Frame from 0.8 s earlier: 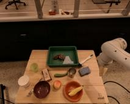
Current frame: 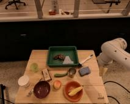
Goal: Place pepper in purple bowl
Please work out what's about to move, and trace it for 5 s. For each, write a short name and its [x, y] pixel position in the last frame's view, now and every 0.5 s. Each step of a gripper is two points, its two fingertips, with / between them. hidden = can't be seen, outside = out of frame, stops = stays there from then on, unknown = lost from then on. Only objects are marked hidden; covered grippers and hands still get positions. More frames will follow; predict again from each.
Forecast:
robot's right gripper: [101, 76]/[98, 61] [101, 76]/[98, 61] [101, 76]/[97, 62] [99, 78]/[94, 63] [95, 79]/[89, 64] [95, 79]/[87, 64] [94, 77]/[86, 64] [94, 76]/[84, 63] [93, 74]/[83, 63] [93, 74]/[81, 63] [92, 73]/[80, 63]

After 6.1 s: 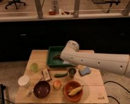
green pepper: [61, 75] [61, 75] [61, 75] [61, 75] [61, 75] [61, 75] [61, 75] [61, 76] [61, 76] [60, 76] [58, 77]
robot's right gripper: [82, 70]/[70, 62] [76, 72]/[65, 64] [73, 75]/[62, 66] [70, 78]/[58, 69] [69, 79]/[58, 70] [67, 80]/[57, 71] [66, 81]/[56, 72] [65, 80]/[57, 74] [62, 77]/[61, 76] [61, 74]/[60, 74] [60, 73]/[60, 72]

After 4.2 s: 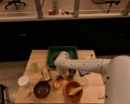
green pepper: [62, 75] [59, 76] [57, 77] [55, 77] [53, 78] [51, 79] [49, 80] [46, 80] [45, 81] [44, 82] [43, 82]
robot's right gripper: [62, 76]/[61, 76] [61, 74]/[60, 73] [60, 72]/[59, 72] [58, 73]/[57, 73] [55, 74]/[55, 73] [51, 76]/[50, 75] [48, 78]/[48, 77] [47, 80]/[46, 79] [46, 81]/[45, 81] [44, 82]/[43, 82] [43, 83]/[42, 83]

